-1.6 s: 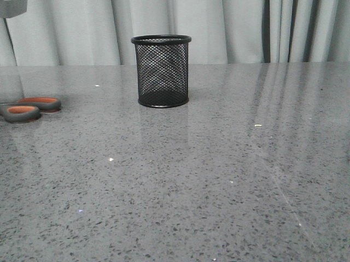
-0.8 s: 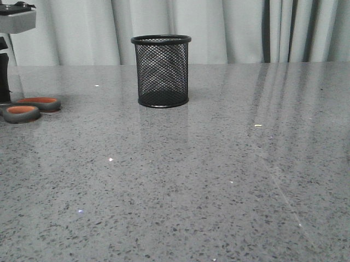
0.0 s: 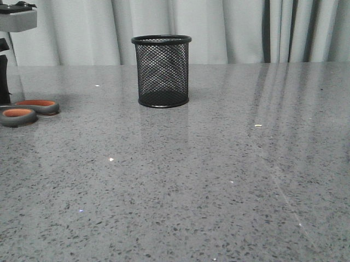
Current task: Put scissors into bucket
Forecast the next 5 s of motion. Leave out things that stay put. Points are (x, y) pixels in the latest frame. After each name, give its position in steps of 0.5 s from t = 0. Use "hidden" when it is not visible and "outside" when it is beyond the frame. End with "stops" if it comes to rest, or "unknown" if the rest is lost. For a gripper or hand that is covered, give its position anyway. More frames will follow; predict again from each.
grey and orange scissors: (24, 112) (26, 111) (29, 110) (30, 105) (31, 94) hidden hidden hidden hidden hidden hidden

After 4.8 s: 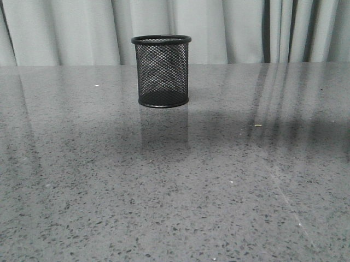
grey and orange scissors: hidden hidden hidden hidden hidden hidden (174, 7) (174, 17) (173, 27) (172, 31) (173, 39)

